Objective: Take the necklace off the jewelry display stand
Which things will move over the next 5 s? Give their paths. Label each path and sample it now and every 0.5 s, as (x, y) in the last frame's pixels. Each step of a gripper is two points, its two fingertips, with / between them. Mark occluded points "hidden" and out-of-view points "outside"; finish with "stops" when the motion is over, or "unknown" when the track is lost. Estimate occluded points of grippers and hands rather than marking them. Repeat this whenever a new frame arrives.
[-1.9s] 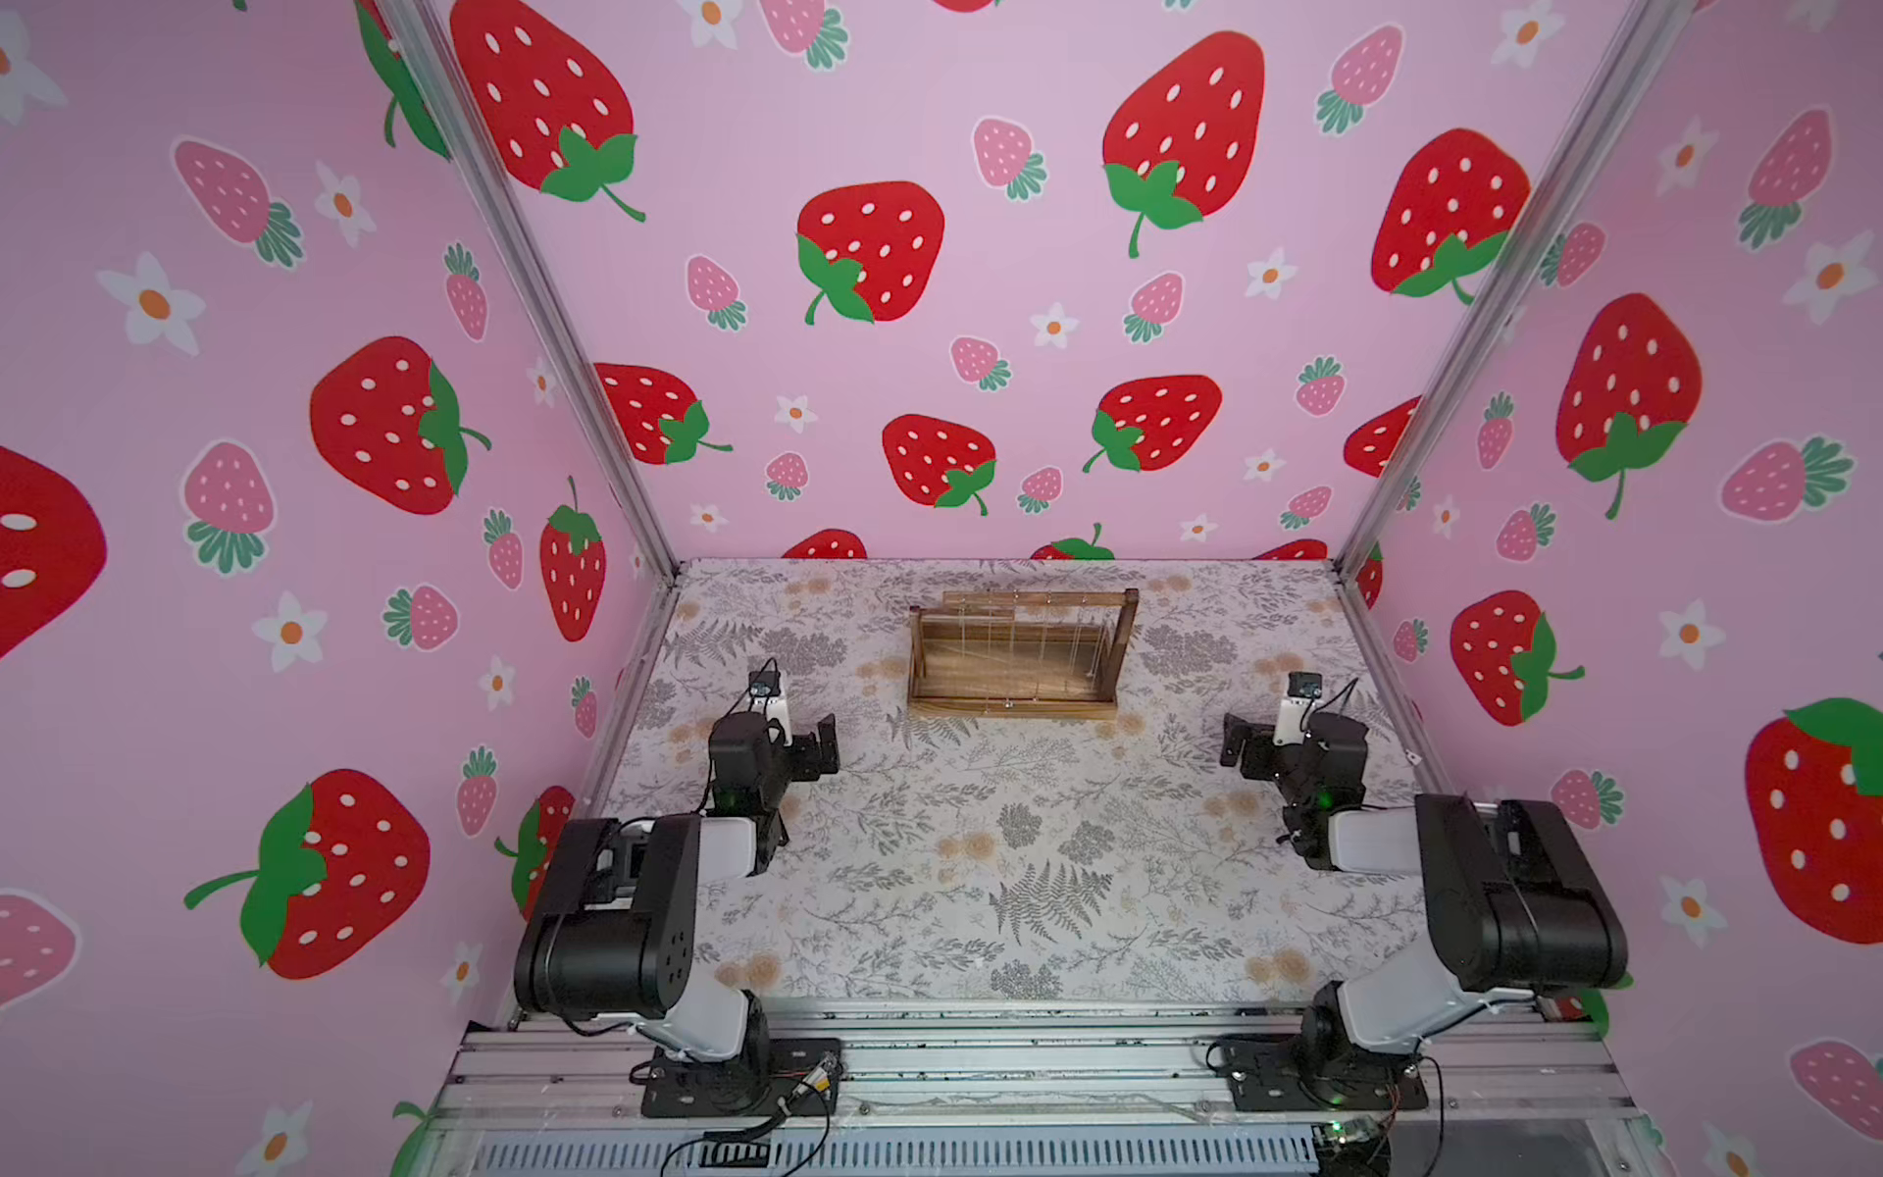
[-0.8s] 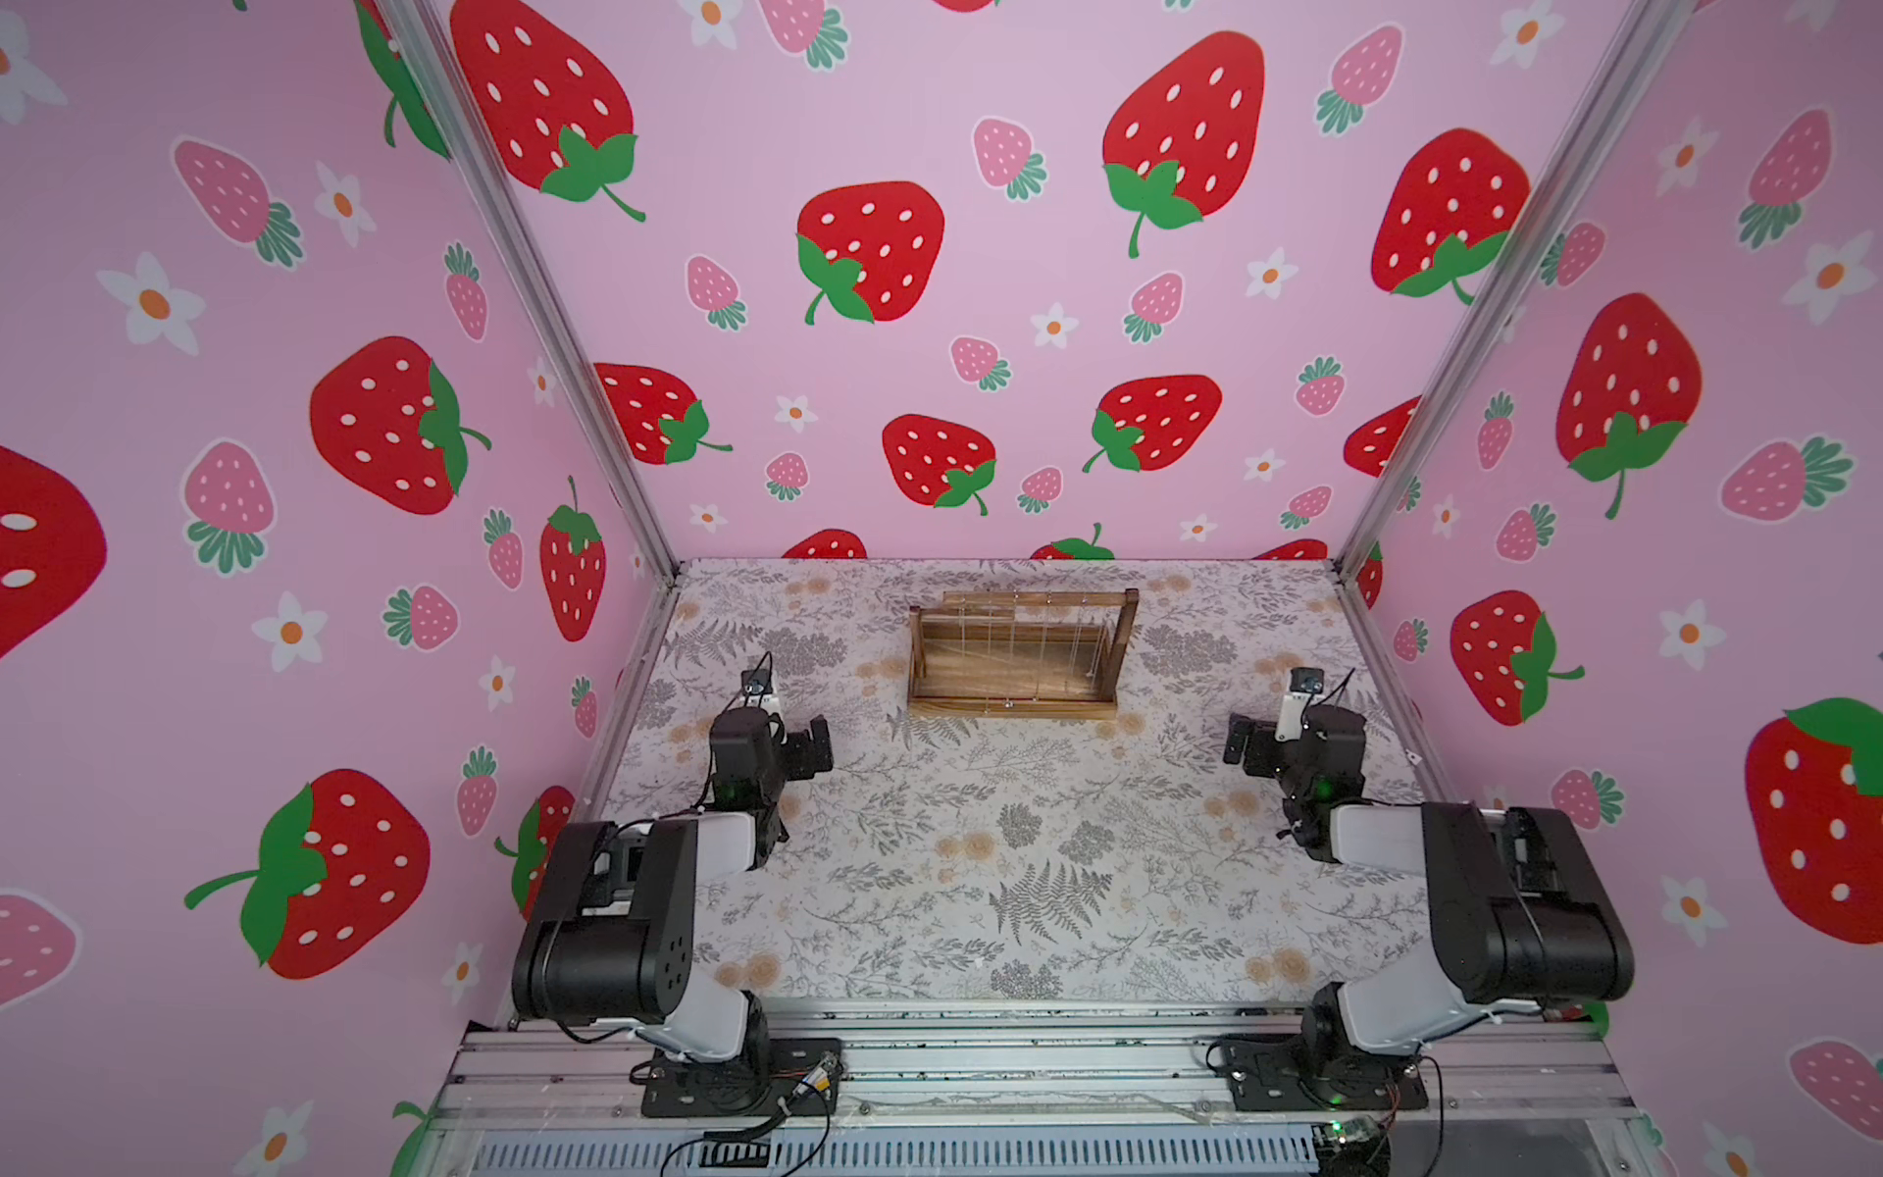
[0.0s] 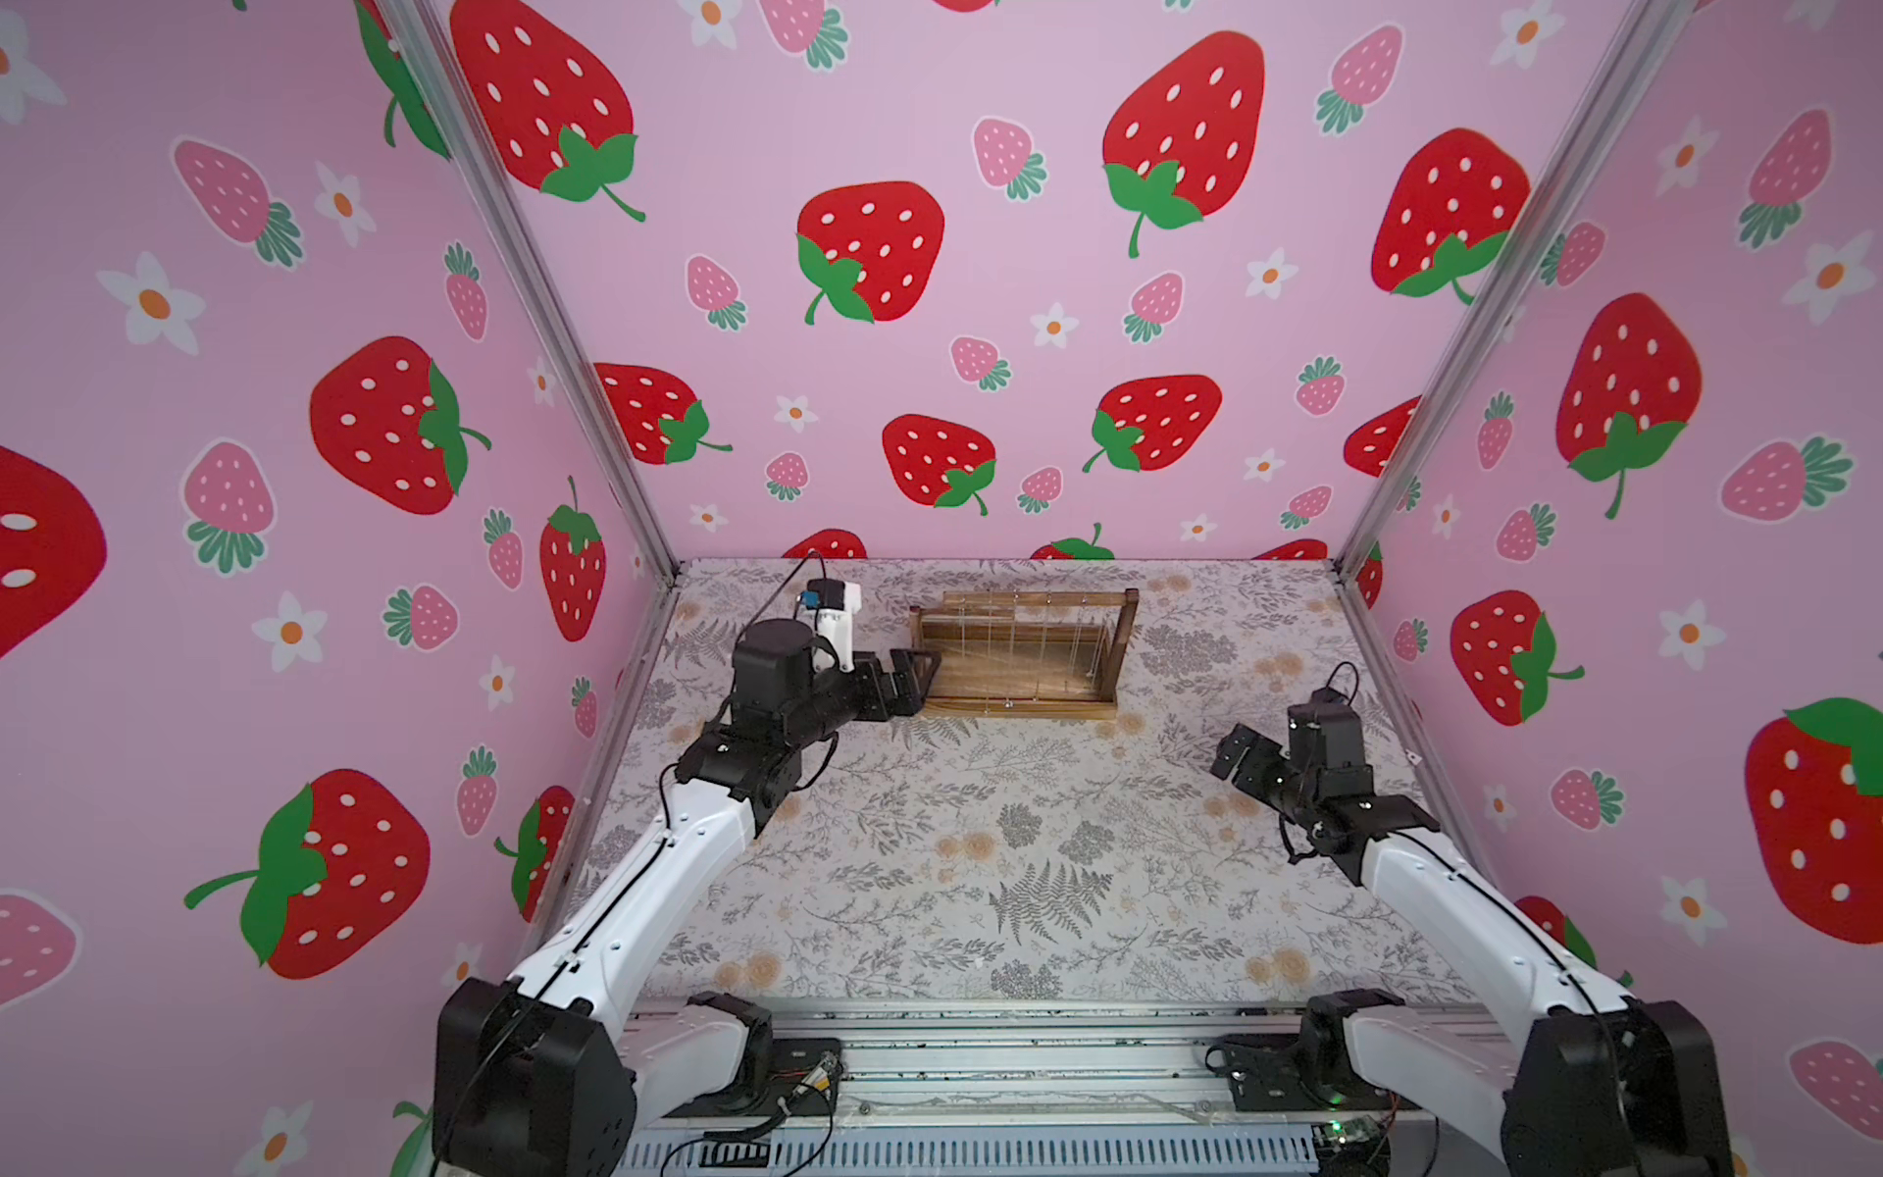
robot's left gripper: (876, 656)/(936, 655) (942, 665)/(992, 670) (955, 641)/(986, 646) (950, 615)/(976, 618) (957, 622)/(976, 624) (968, 616)/(968, 616) (971, 618)/(971, 619) (959, 655)/(960, 655) (941, 652)/(972, 657) (926, 607)/(945, 609) (950, 617)/(967, 620)
robot's right gripper: (1221, 743)/(1286, 777) (1193, 713)/(1256, 742) (1175, 736)/(1234, 759) stops

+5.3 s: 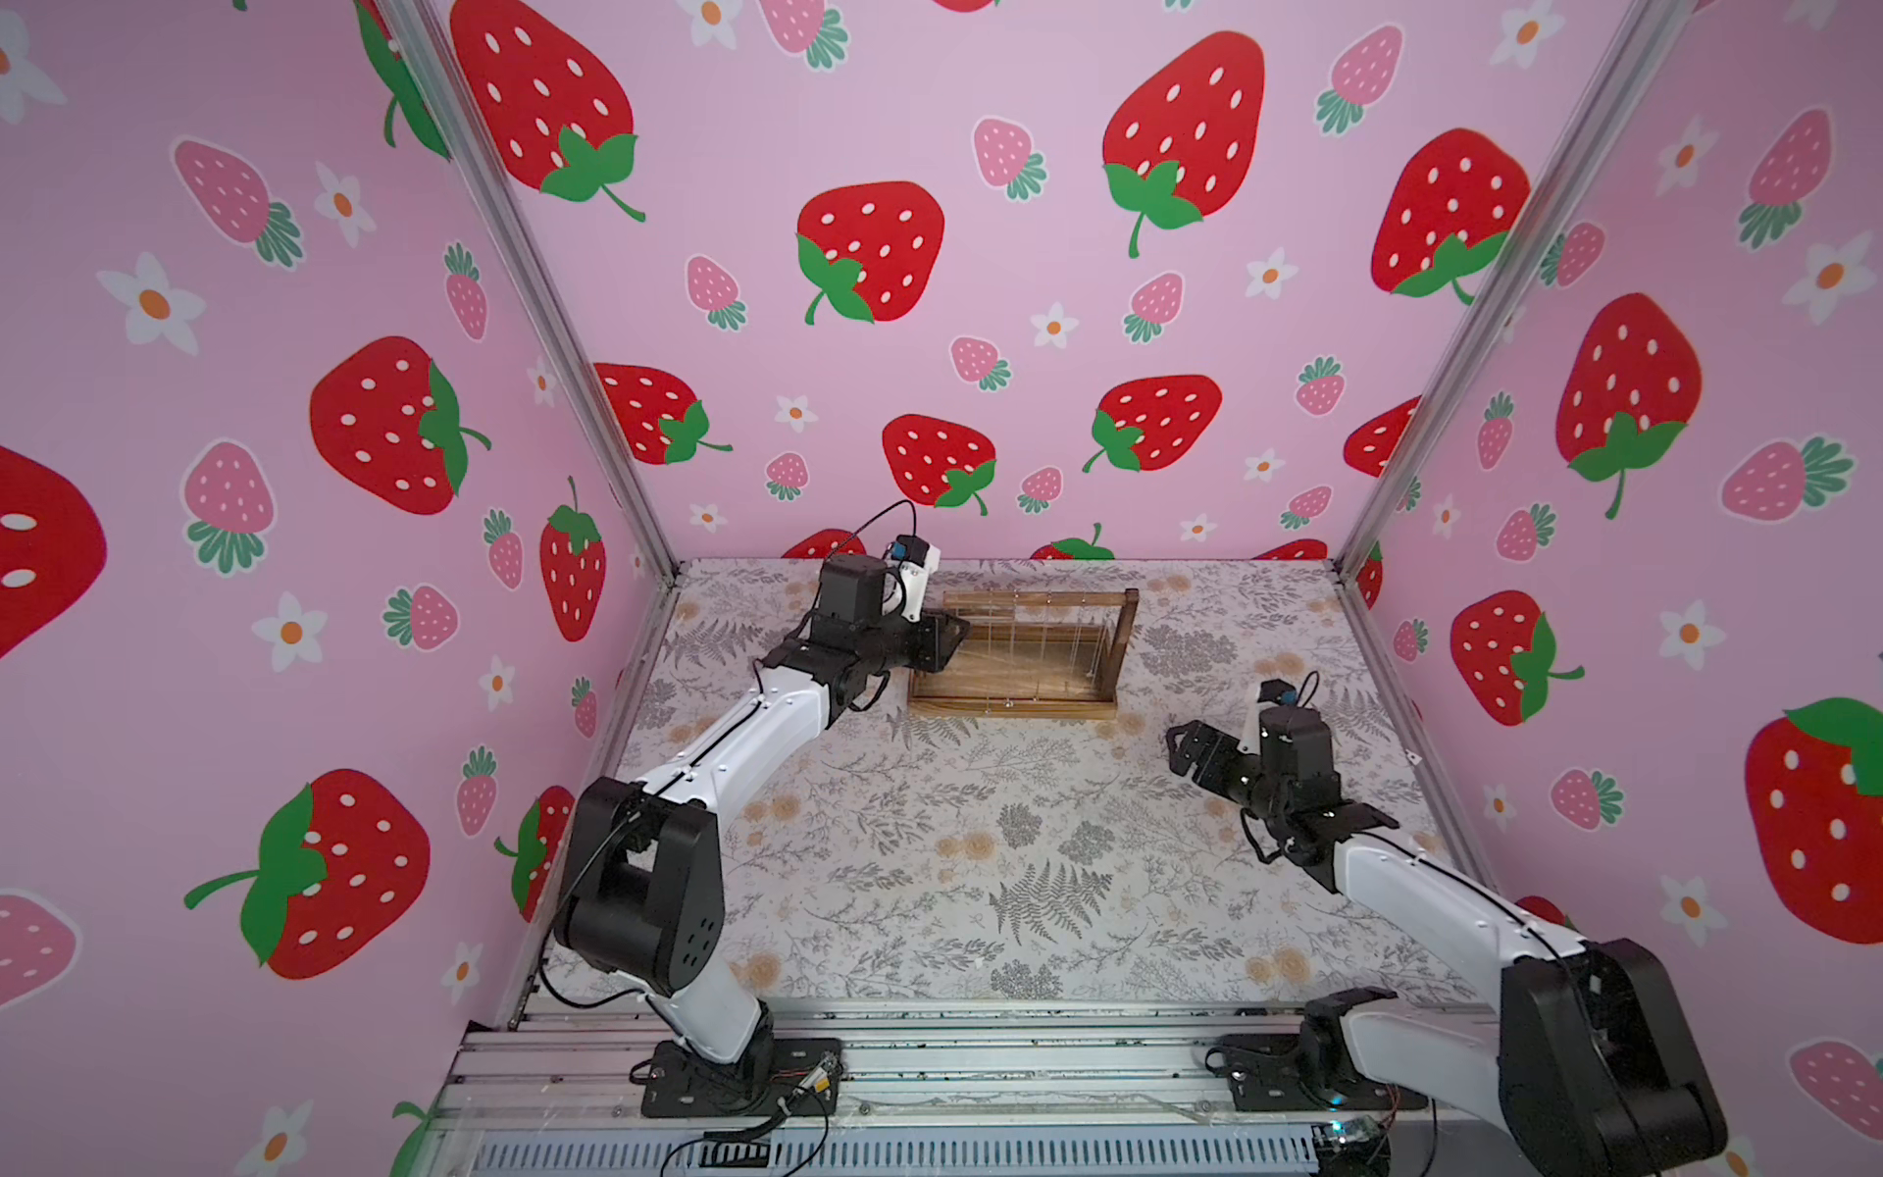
thin chain necklace: (962, 644) (962, 644) (962, 644) hidden (954, 652) (930, 659) (894, 721) (921, 844) (945, 897) (956, 915) (966, 922)
robot's left gripper: (951, 624)/(968, 627) (953, 627)/(969, 629) (956, 629)/(969, 631) (959, 631)/(969, 632) (960, 627)/(960, 627) (918, 619)/(919, 619) (878, 664)/(878, 664) (912, 797)/(912, 798) (947, 872)/(947, 872) (955, 887)/(956, 888) (966, 900)/(966, 900)
robot's right gripper: (1169, 734)/(1223, 757) (1170, 733)/(1224, 758) (1171, 732)/(1224, 758) (1172, 732)/(1224, 758) (1172, 732)/(1223, 758) (1171, 734)/(1222, 760) (1156, 730)/(1207, 750) (1054, 850)/(1070, 811) (979, 942)/(994, 886) (963, 936)/(969, 889) (953, 932)/(957, 886)

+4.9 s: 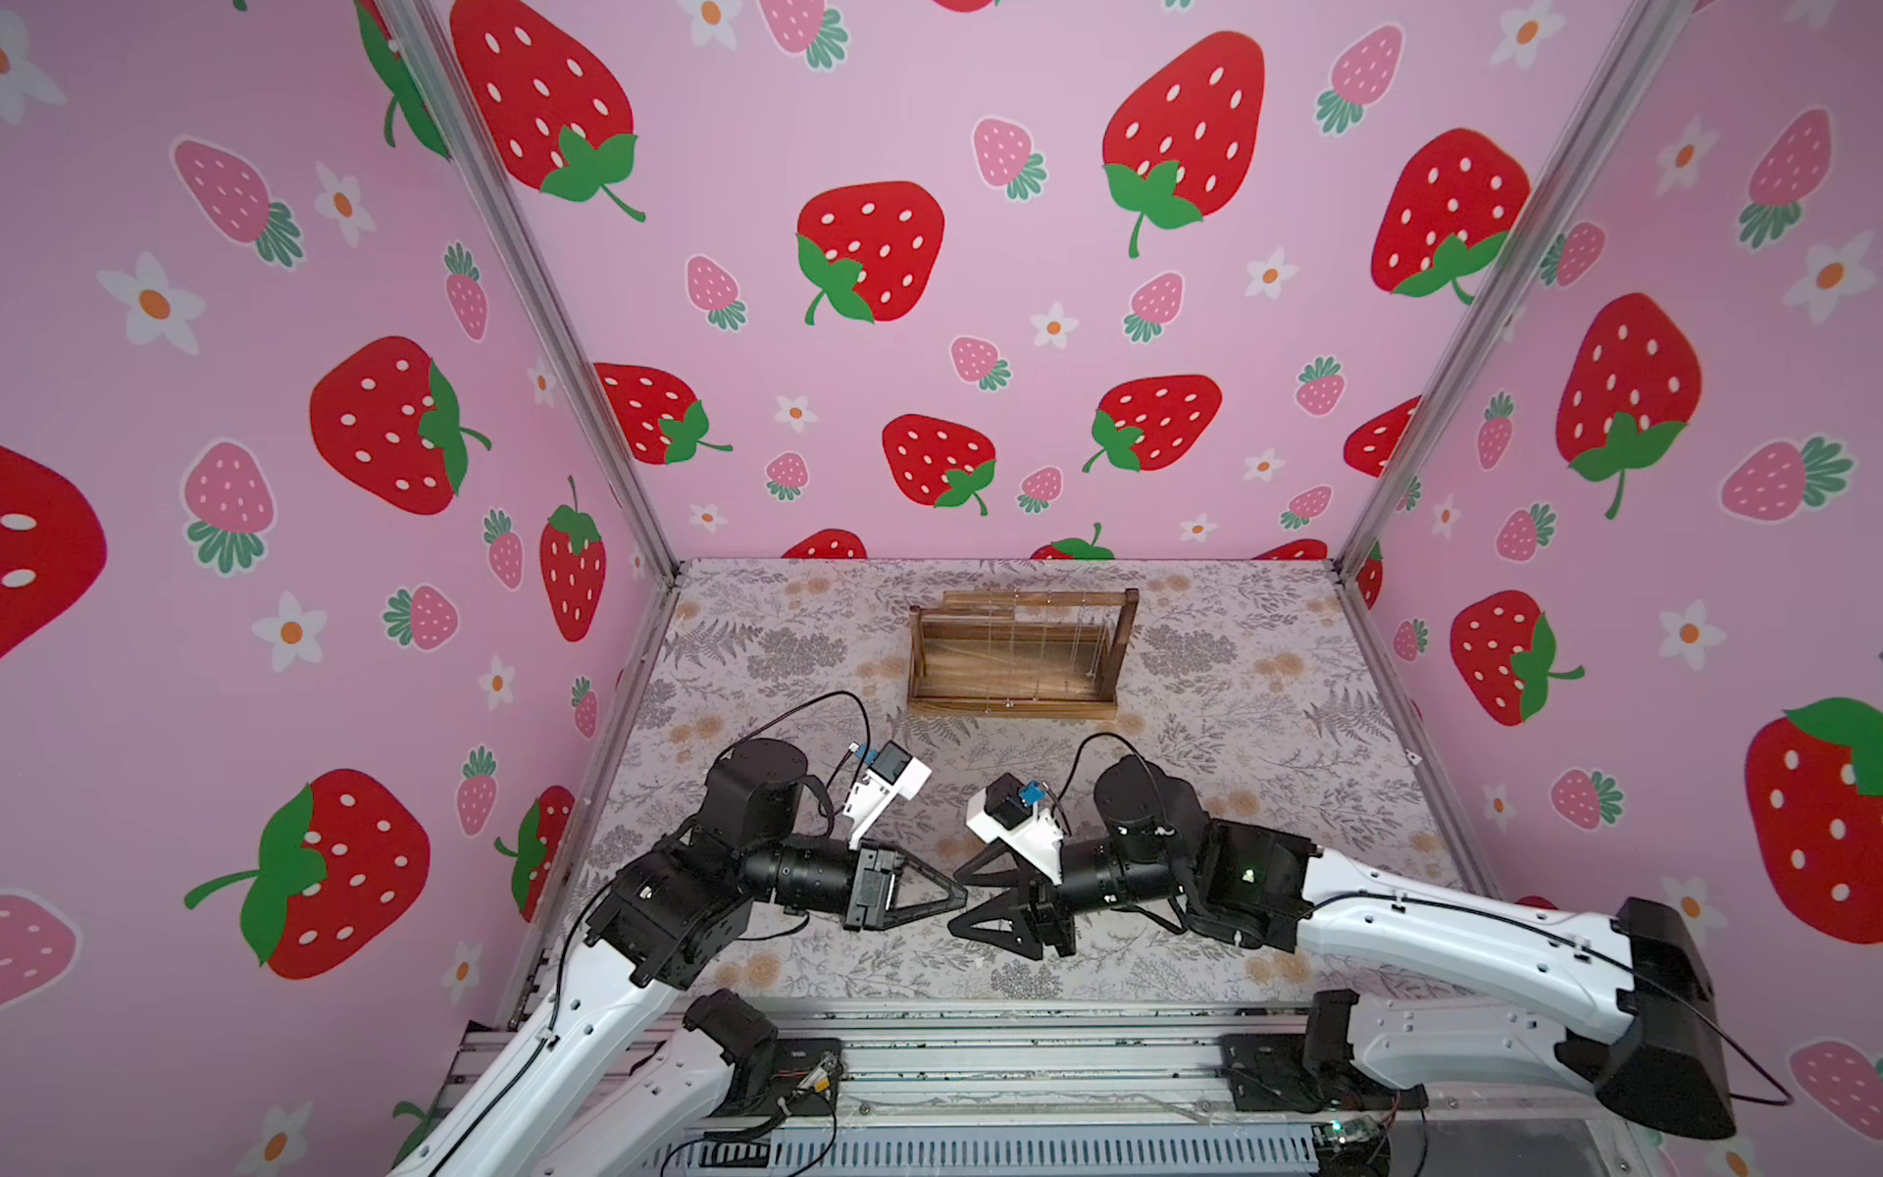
thin chain necklace: (965, 921) (968, 923) (976, 919) (960, 913) (925, 910) (903, 911) (896, 915) (895, 914) (897, 911) (897, 903) (897, 894)
robot's left gripper: (964, 897)/(964, 897) (973, 899)/(973, 900) (977, 888)/(982, 891) (950, 851)/(967, 862) (880, 847)/(908, 858) stops
robot's right gripper: (952, 932)/(956, 885) (956, 925)/(956, 915) (974, 907)/(974, 906) (981, 899)/(981, 898) (954, 919)/(955, 918) (910, 906)/(910, 905) (888, 909)/(888, 908) (883, 907)/(883, 907) (889, 880)/(889, 880) (894, 826)/(895, 826) (894, 817)/(895, 817)

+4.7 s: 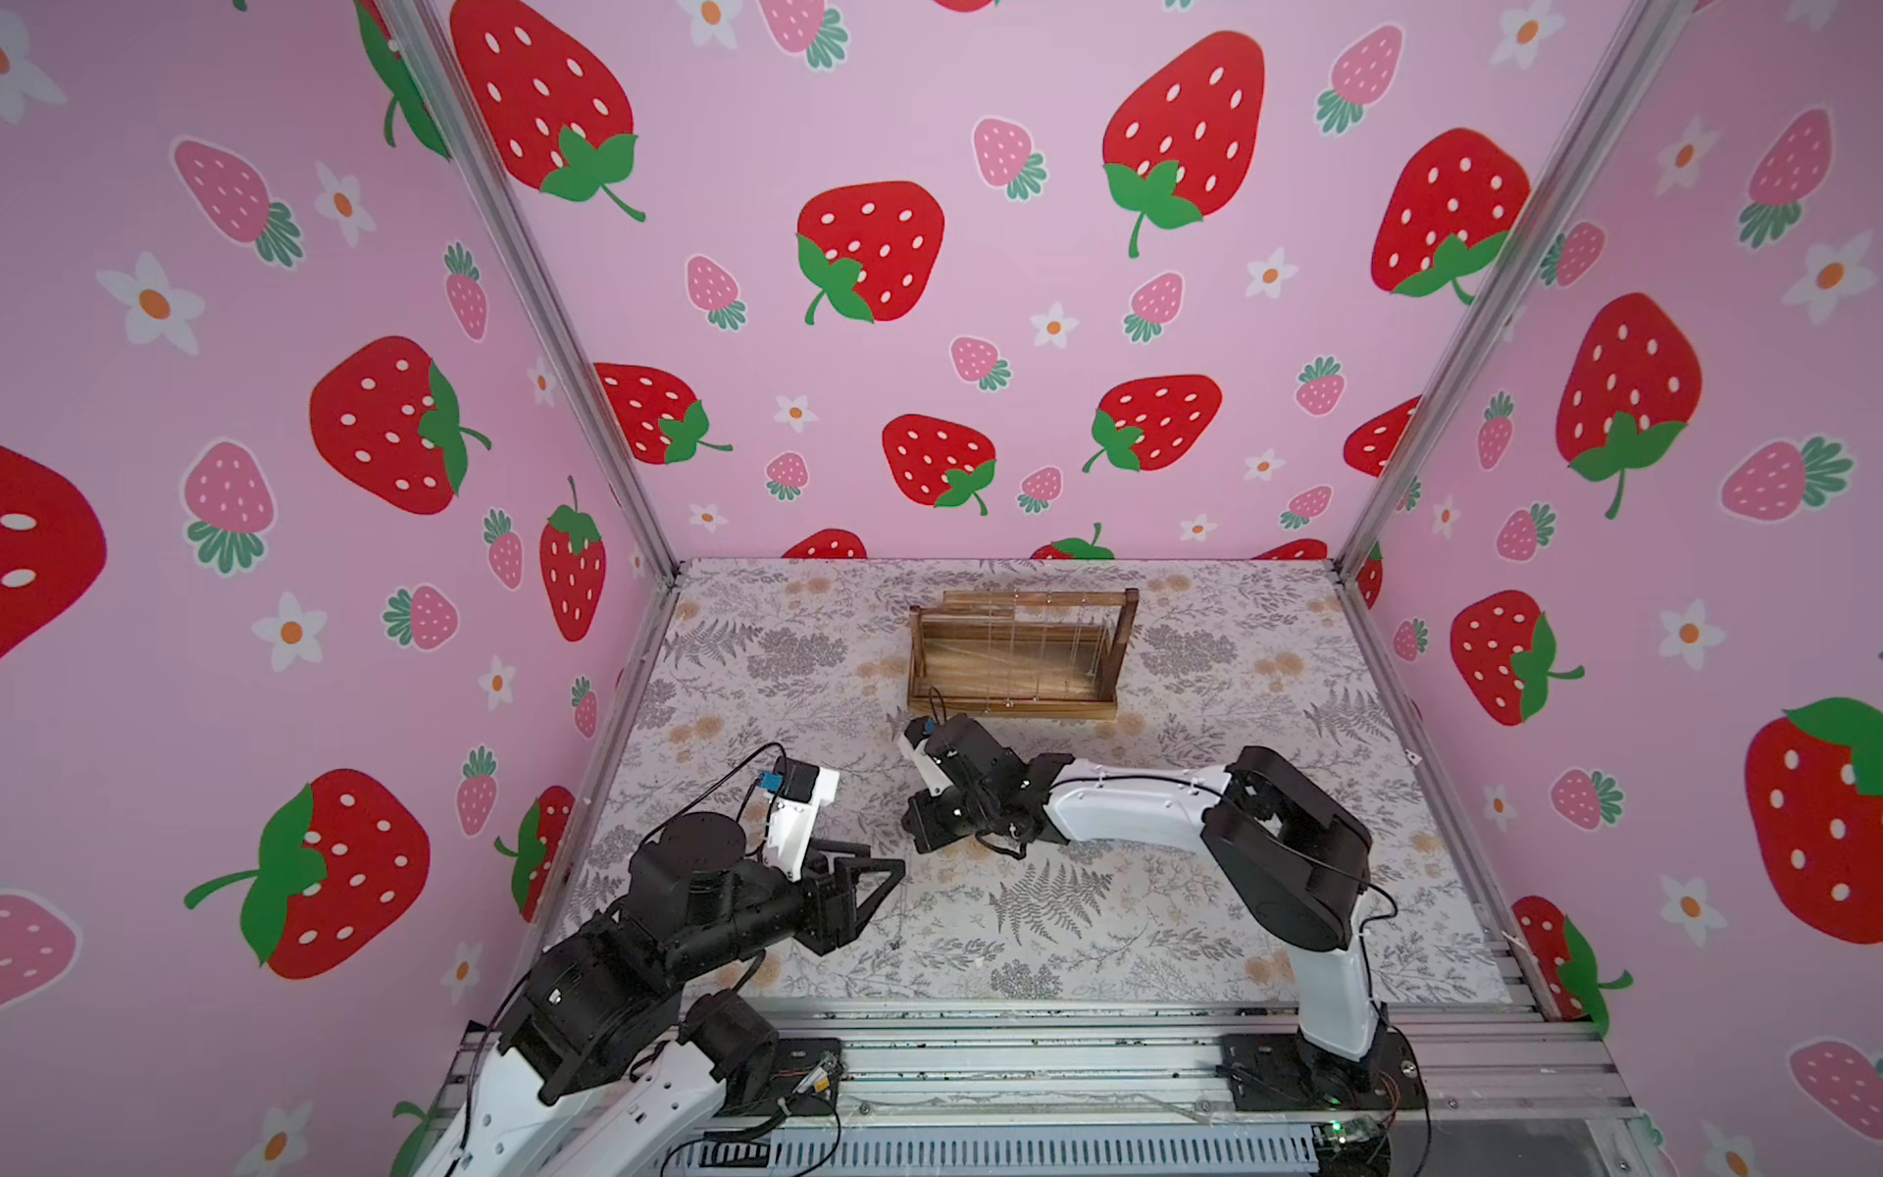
robot's left gripper: (872, 852)/(903, 867) (872, 853)/(904, 869) (879, 855)/(910, 871) (885, 857)/(917, 873) (888, 860)/(919, 877) (913, 840)/(947, 849) (974, 686)/(1008, 693) (977, 635)/(1008, 642) (968, 617)/(994, 622) (963, 703)/(964, 703) (923, 728)/(923, 728)
robot's right gripper: (901, 825)/(901, 825) (897, 818)/(897, 818) (901, 812)/(902, 812) (891, 806)/(903, 803) (889, 803)/(909, 797) (1089, 717)/(1112, 713) (1116, 782)/(1138, 779) (1134, 768)/(1157, 767) (1135, 773)/(1158, 772) (1196, 756)/(1198, 757) (1152, 626)/(1152, 626)

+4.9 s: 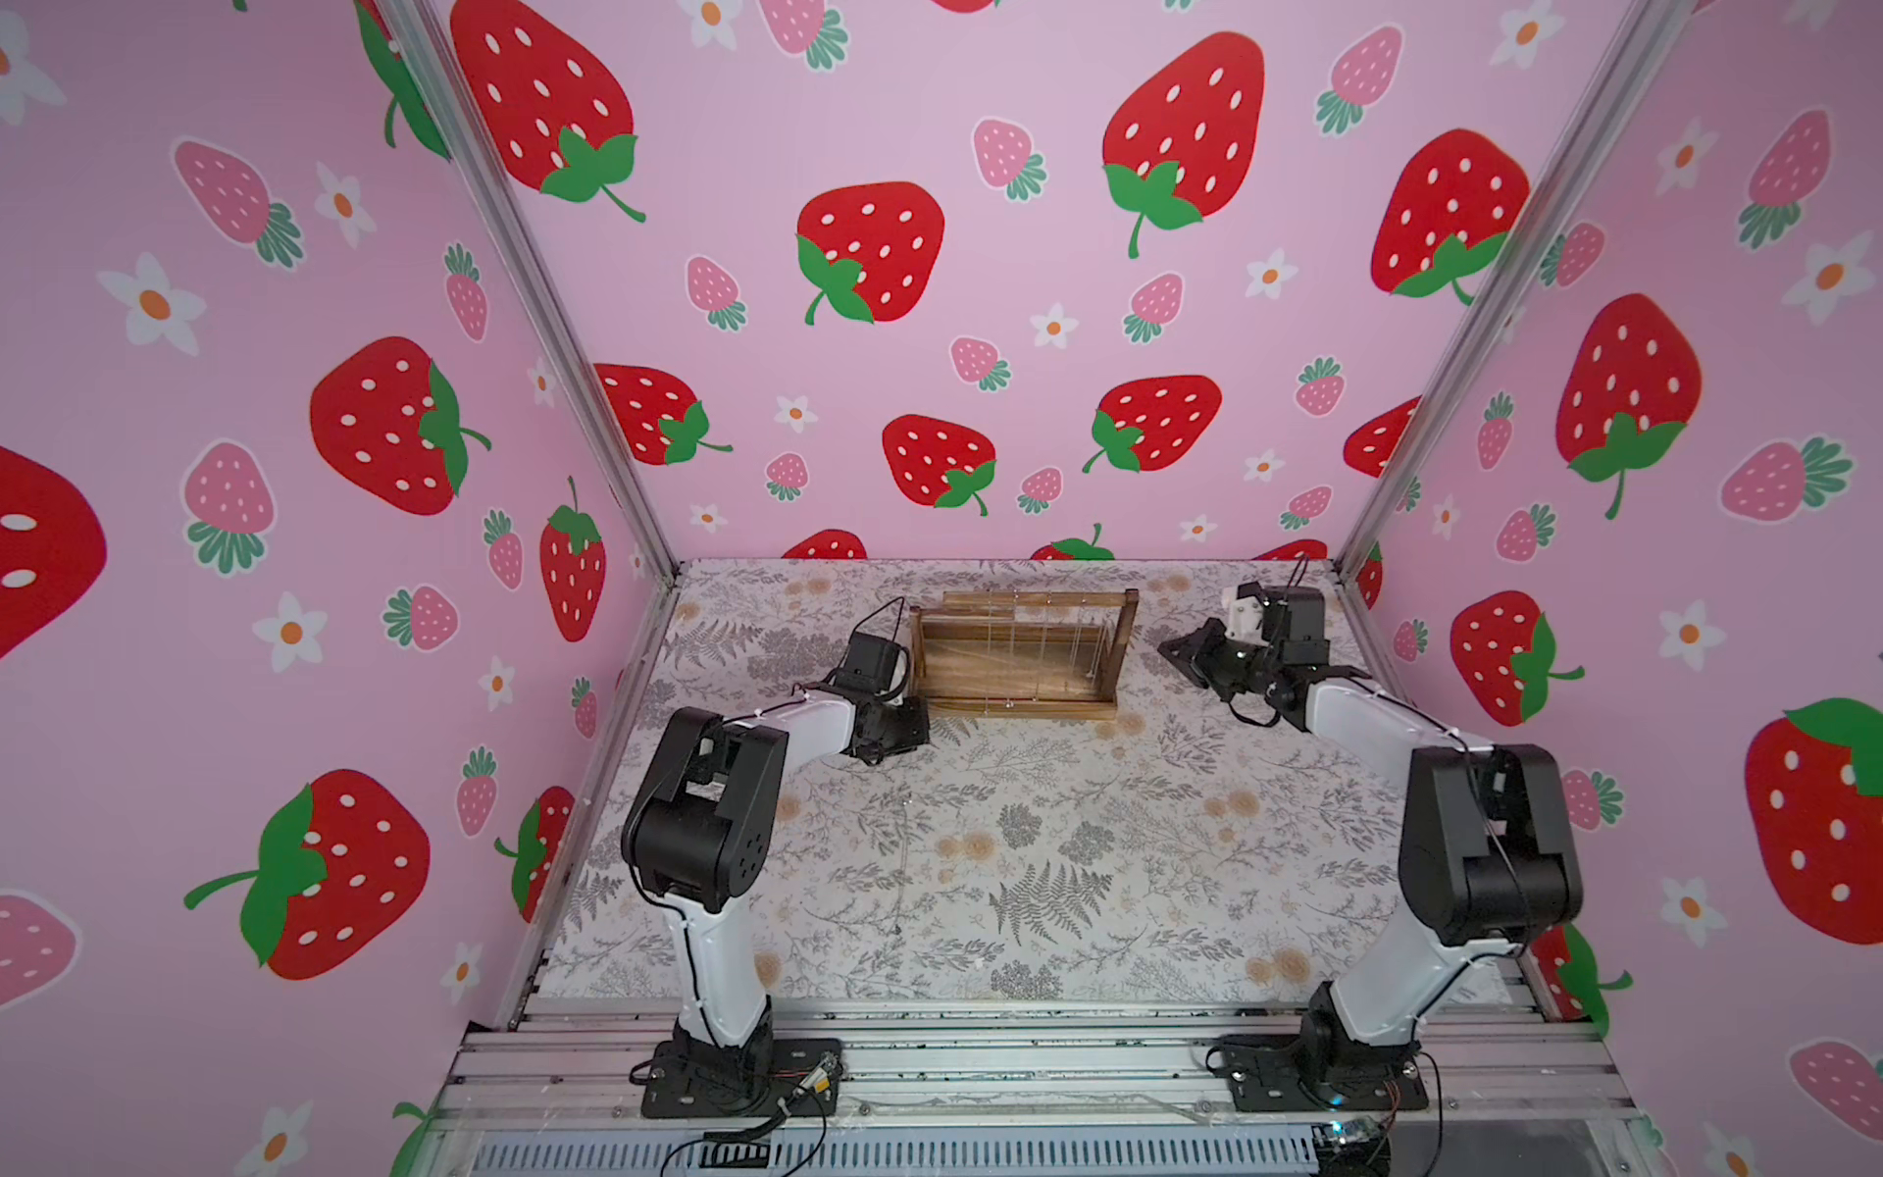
robot's left gripper: (922, 734)/(922, 734) (917, 718)/(918, 717) (918, 715)/(918, 715) (917, 715)/(917, 714) (933, 700)/(946, 698) (946, 682)/(973, 681) (947, 651)/(974, 653) (960, 633)/(969, 634) (965, 636)/(966, 636) (955, 673)/(956, 673) (943, 667)/(961, 670)
robot's right gripper: (1159, 646)/(1159, 647) (1128, 625)/(1128, 625) (1112, 637)/(1112, 637) (1094, 668)/(1094, 668) (1170, 690)/(1170, 690) (1159, 781)/(1160, 782) stops

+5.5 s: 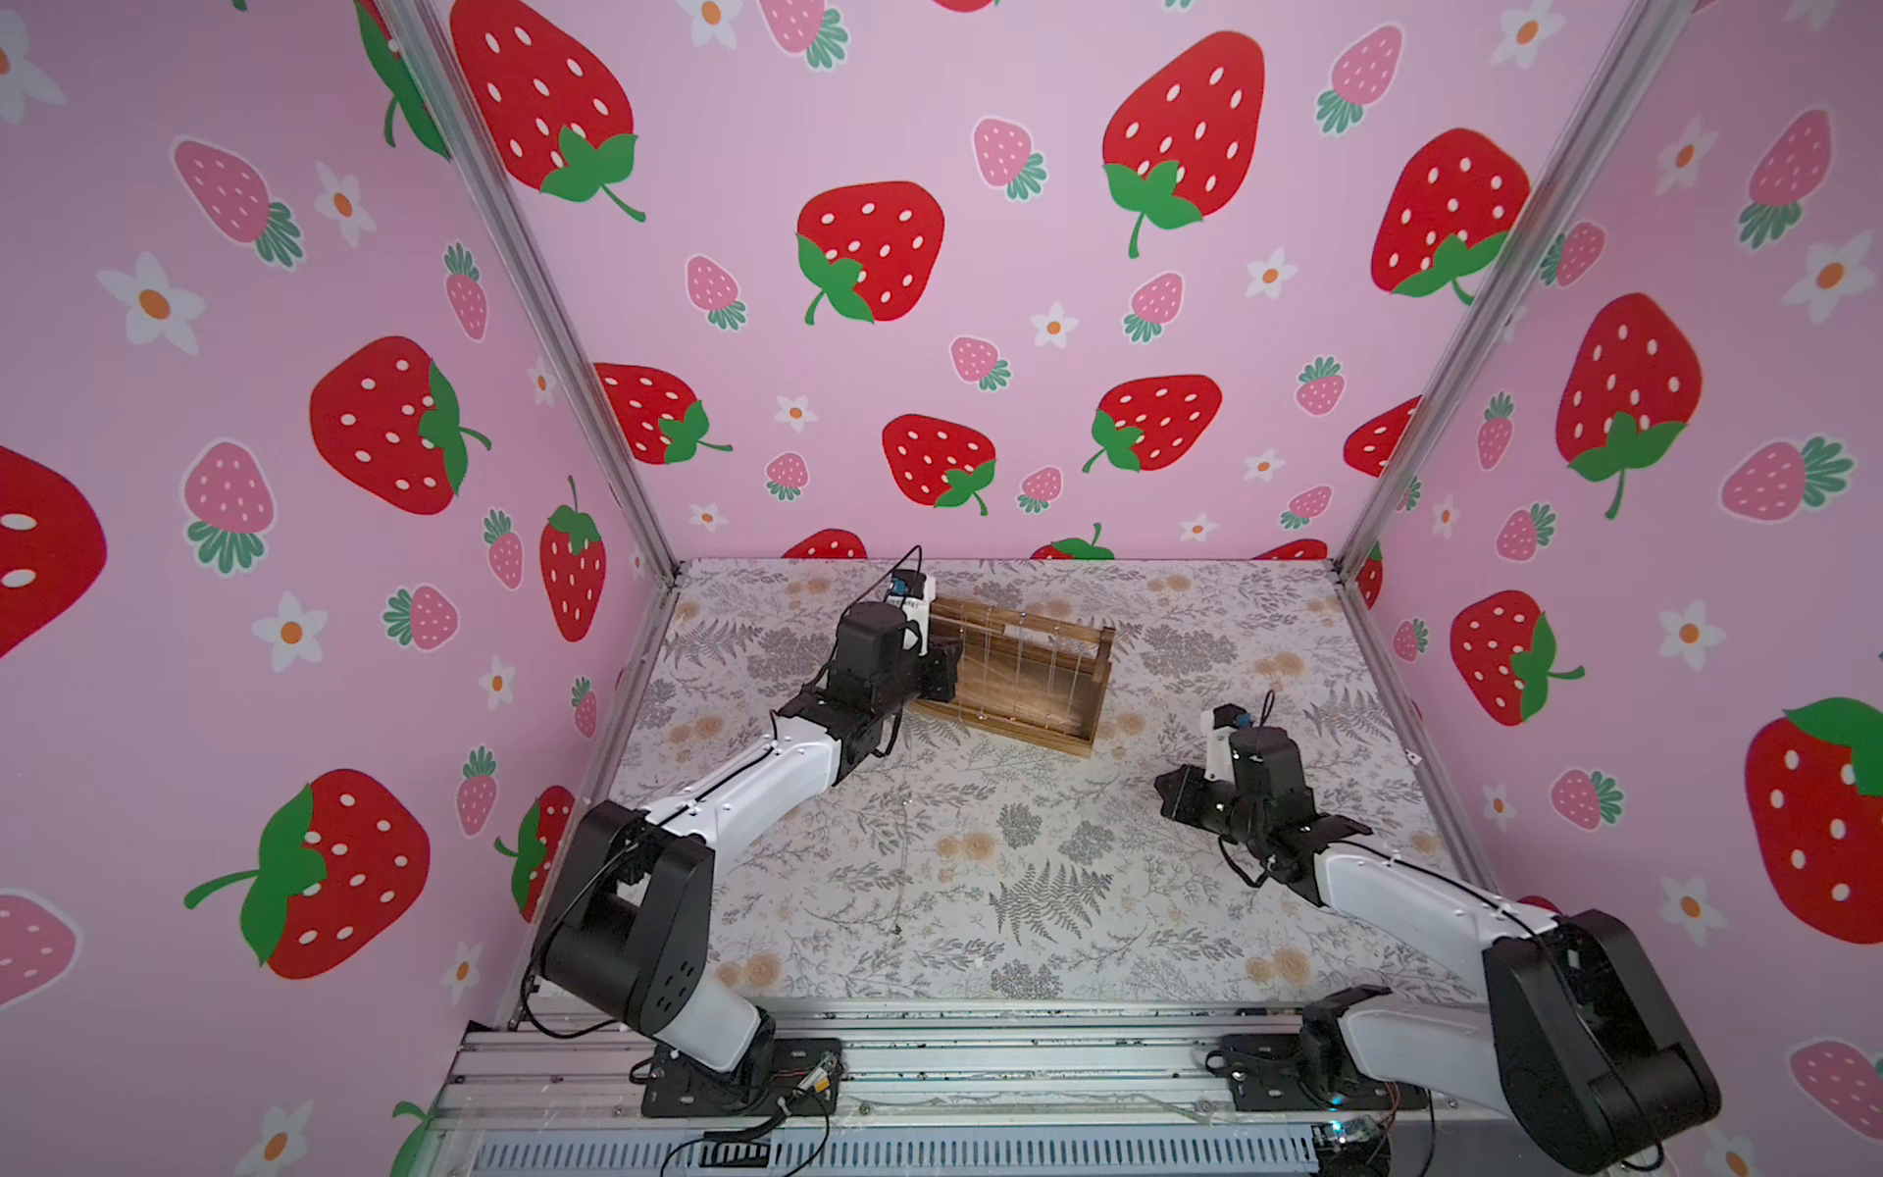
thin chain necklace: (962, 656) (962, 656) hidden hidden (924, 676) (970, 761) (1020, 828) (1049, 858) stops
robot's left gripper: (946, 643)/(962, 645) (955, 639)/(971, 641) (966, 633)/(969, 634) (938, 615)/(938, 615) (910, 621)/(911, 621) (953, 707)/(954, 707) (1023, 789)/(1023, 789) (1065, 831)/(1066, 831) stops
robot's right gripper: (1155, 781)/(1158, 782) (1157, 781)/(1159, 781) (1157, 781)/(1159, 781) (1157, 781)/(1159, 781) (1155, 777)/(1157, 778) (1088, 762)/(1098, 747) (1070, 872)/(1062, 835) (1040, 852)/(1037, 826) (1037, 857)/(1034, 829) (1045, 863)/(1043, 837) (1043, 851)/(1043, 846)

